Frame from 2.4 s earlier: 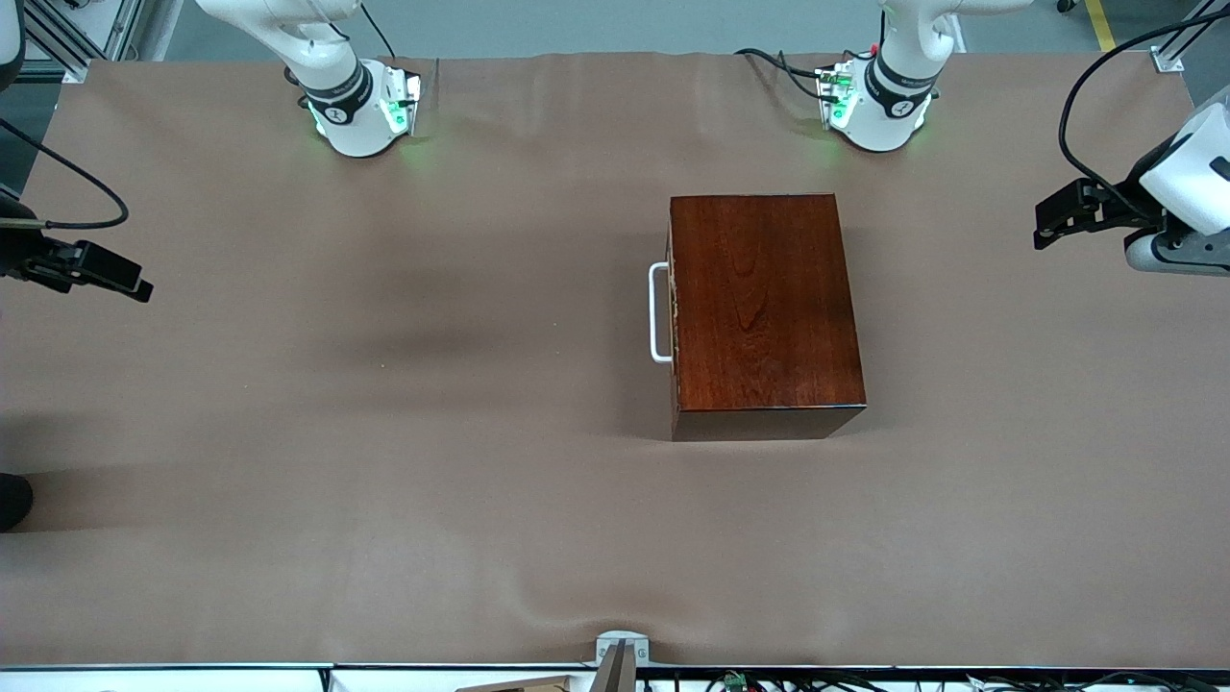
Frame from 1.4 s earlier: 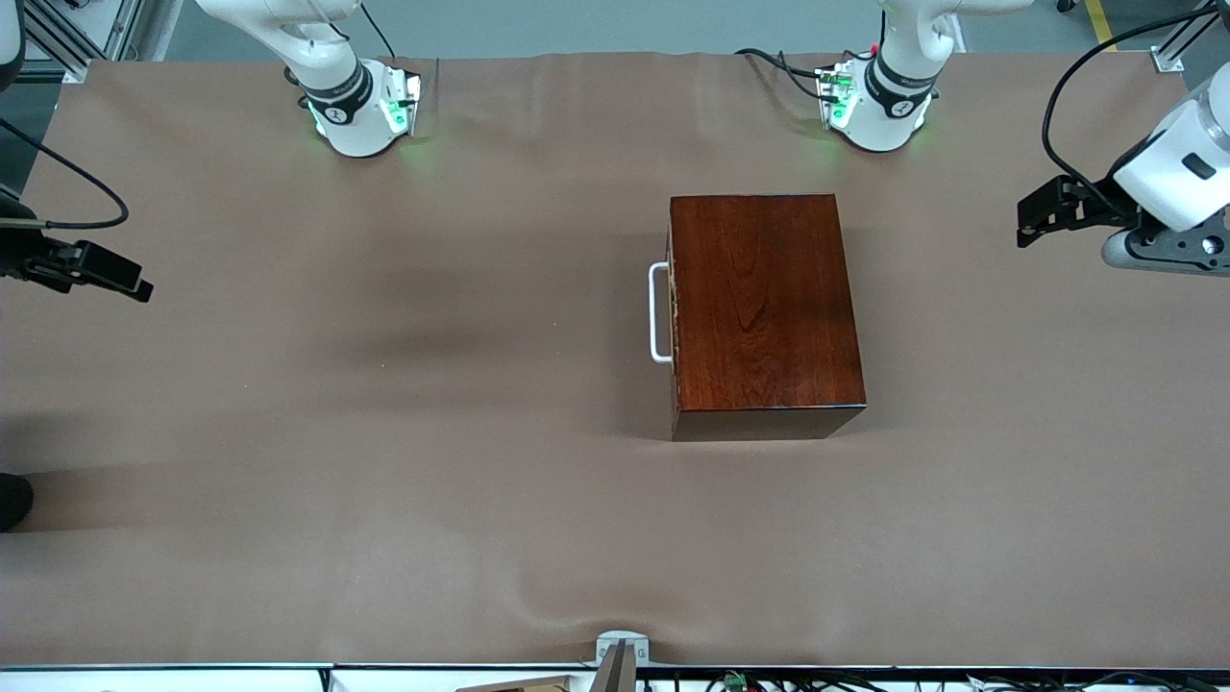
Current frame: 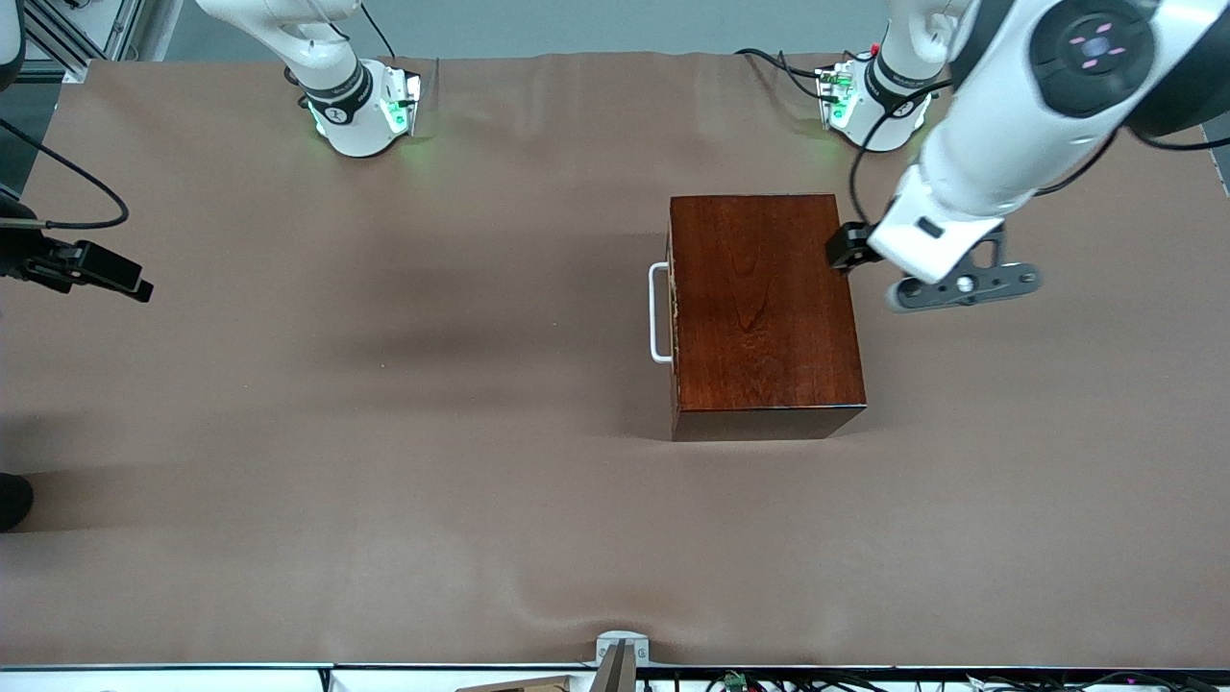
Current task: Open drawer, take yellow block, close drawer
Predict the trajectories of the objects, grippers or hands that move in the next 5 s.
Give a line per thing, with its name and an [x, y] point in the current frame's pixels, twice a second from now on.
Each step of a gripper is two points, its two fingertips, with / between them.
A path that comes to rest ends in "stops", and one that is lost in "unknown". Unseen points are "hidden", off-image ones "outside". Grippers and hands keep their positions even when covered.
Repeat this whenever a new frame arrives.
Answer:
robot's left gripper: [844, 269]/[920, 258] [767, 283]/[838, 267] [683, 298]/[748, 278] [625, 302]/[688, 282] [584, 307]/[644, 291] [574, 304]/[633, 290] [574, 305]/[631, 292] [582, 308]/[637, 297] [591, 309]/[645, 299] stops

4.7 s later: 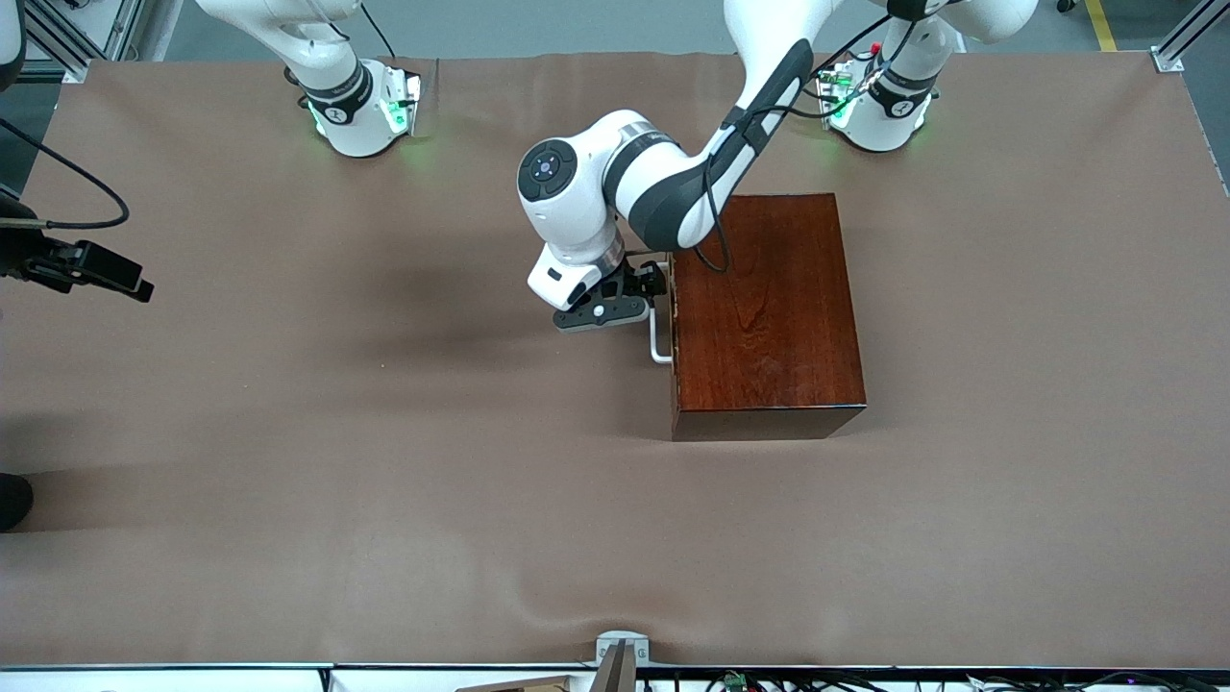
wooden drawer with white handle: [751, 317] [751, 317] [751, 317] [751, 317] [751, 317] [751, 317] [749, 317] [747, 317] [737, 317] [726, 317] [716, 317]
robot's left gripper: [595, 312]/[649, 303] [599, 315]/[652, 306] [603, 318]/[655, 308] [606, 320]/[657, 311] [606, 321]/[657, 311] [605, 321]/[656, 312] [602, 325]/[654, 316] [598, 329]/[650, 318] [586, 329]/[638, 317] [576, 330]/[628, 318] [568, 332]/[620, 320]

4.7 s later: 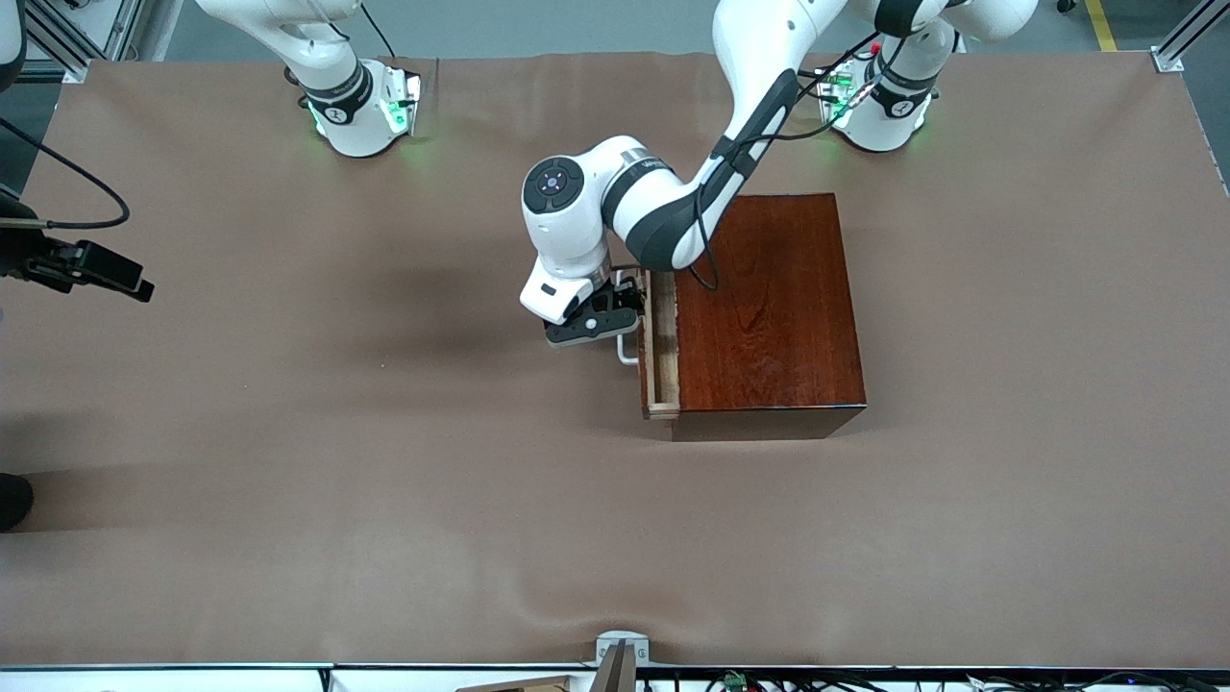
wooden drawer with white handle: [721, 317] [711, 317] [702, 317] [692, 317] [678, 317] [668, 317] [663, 317] stops
yellow block: hidden hidden hidden [665, 365] [651, 365] [640, 365] [632, 365] stops
robot's left gripper: [570, 331]/[622, 319] [560, 331]/[613, 320] [552, 329]/[604, 319] [541, 329]/[594, 320] [532, 329]/[586, 321] [518, 327]/[572, 321] [513, 325]/[566, 321] [490, 318]/[547, 314] [500, 316]/[559, 309] [575, 350]/[638, 332] [687, 356]/[753, 337]

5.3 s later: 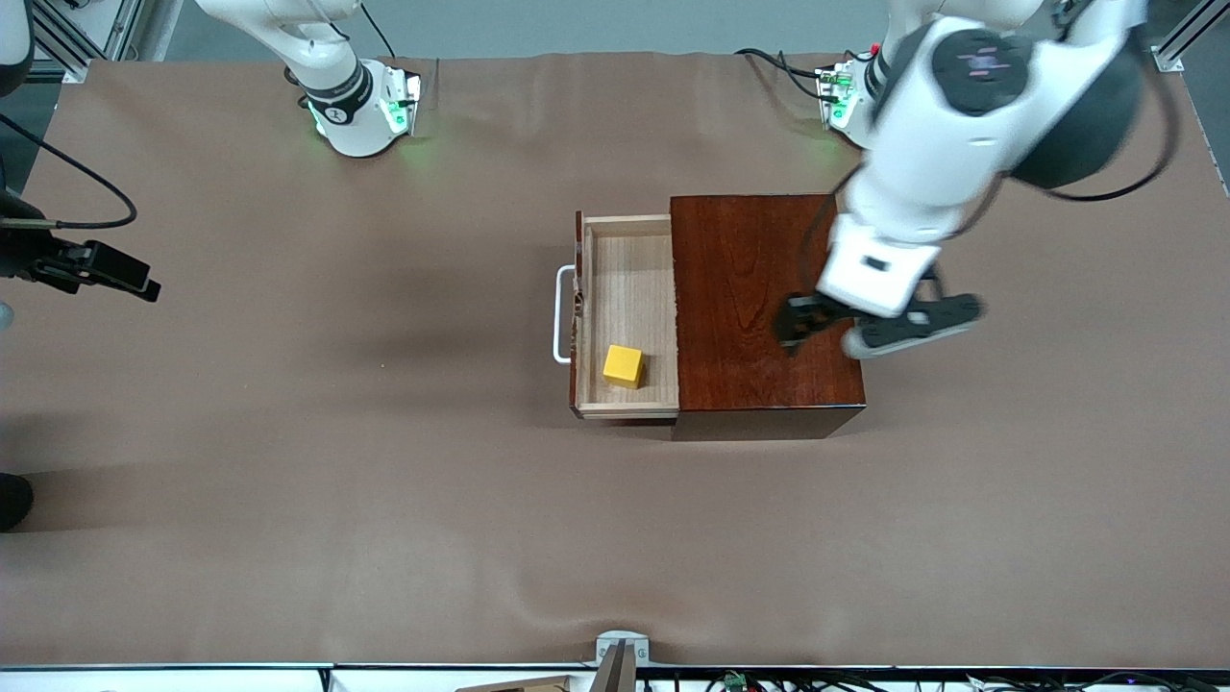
yellow block: [623, 365] [623, 365] [623, 365] [623, 365] [623, 365] [623, 365] [623, 365] [623, 365] [619, 361] [604, 343] [589, 325]
robot's left gripper: [786, 351]/[853, 333] [969, 337]/[1043, 324] [1023, 301]/[1104, 297] [1068, 246]/[1153, 242] [1073, 238]/[1158, 235] [1068, 227]/[1154, 231] [1046, 227]/[1131, 233] [1049, 232]/[1133, 237] [1047, 240]/[1130, 245] [1048, 249]/[1131, 253] [1004, 281]/[1078, 268]
robot's right gripper: [80, 286]/[154, 293] [163, 278]/[230, 298] [343, 271]/[387, 318] [499, 277]/[515, 337] [584, 303]/[581, 363] [611, 305]/[604, 362] [623, 322]/[615, 376] [625, 336]/[616, 389] [624, 339]/[616, 391] [623, 355]/[618, 386] [604, 323]/[602, 358]

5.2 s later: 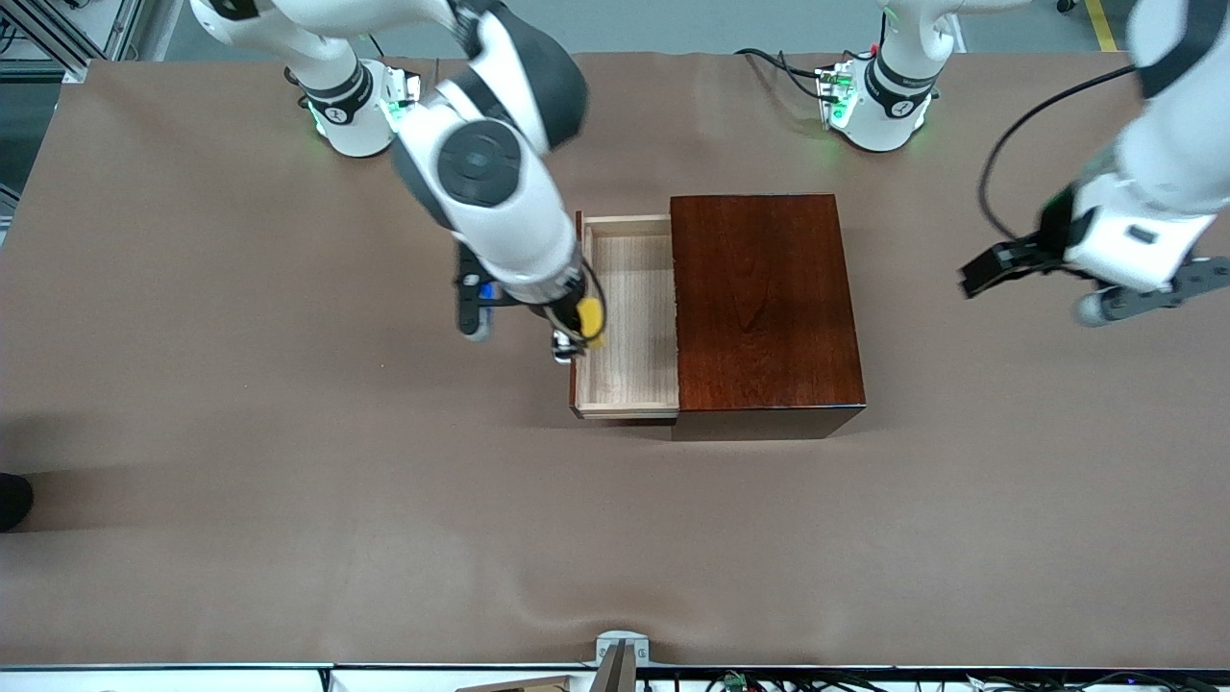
wooden drawer with white handle: [655, 317] [655, 317] [655, 317] [655, 317] [655, 317] [655, 317] [664, 317] [693, 317] [735, 317] [747, 317] [751, 317]
yellow block: [584, 319] [432, 355] [279, 390] [241, 419] [244, 444] [248, 465] stops
robot's left gripper: [965, 291]/[1034, 269] [785, 301]/[838, 259] [639, 320]/[675, 272] [584, 316]/[601, 263] [558, 350]/[564, 298] [549, 332]/[555, 281] [563, 322]/[570, 271] [599, 330]/[602, 277] [646, 344]/[643, 290] [669, 359]/[664, 305] [642, 351]/[641, 296]
robot's right gripper: [575, 305]/[578, 341] [431, 312]/[455, 342] [250, 378]/[284, 394] [187, 439]/[221, 444] [218, 468]/[249, 470] [232, 468]/[261, 468] [237, 466]/[266, 466] [238, 472]/[266, 473] [227, 471]/[268, 474] [191, 481]/[243, 482] [114, 392]/[176, 394]

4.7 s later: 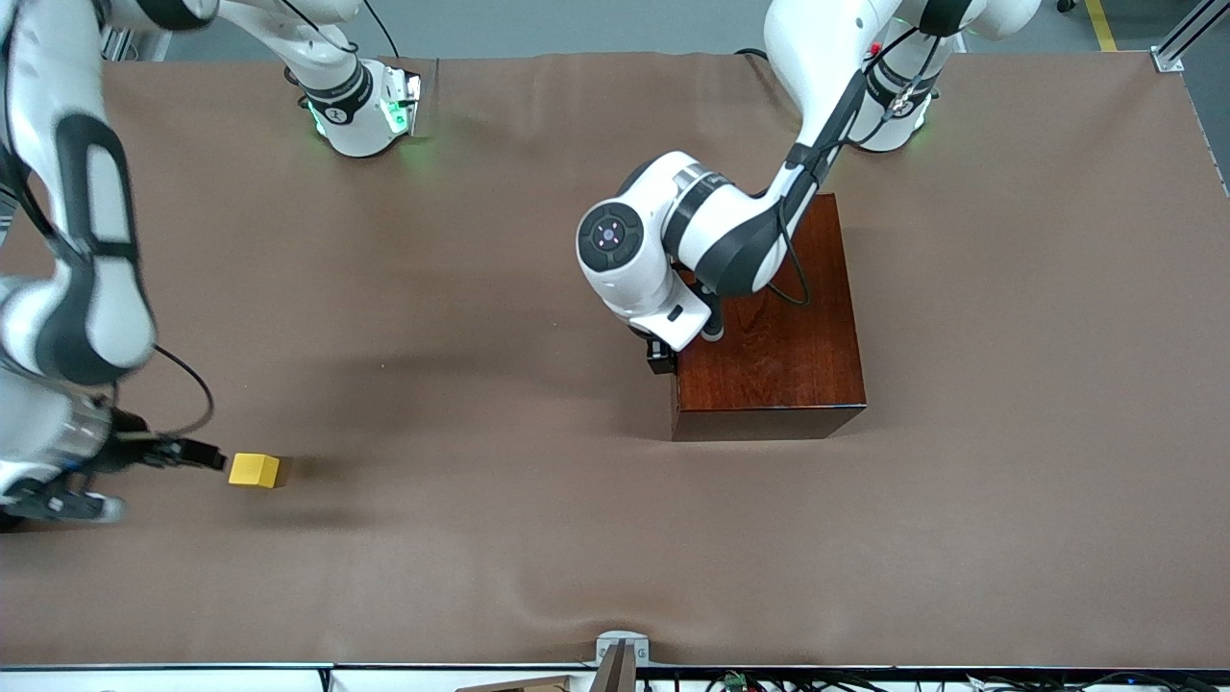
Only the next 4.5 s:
robot's left gripper: [667, 358]/[662, 304] [657, 359]/[658, 301] [816, 435]/[805, 368] [940, 464]/[936, 393] [1050, 436]/[1060, 369] [1109, 369]/[1148, 319] [1100, 315]/[1158, 282] [1091, 265]/[1162, 249] [1080, 247]/[1159, 248] [1084, 230]/[1174, 233]
robot's right gripper: [165, 461]/[220, 464] [89, 355]/[155, 360] [58, 288]/[130, 295] [83, 276]/[154, 285] [65, 288]/[140, 293] stops

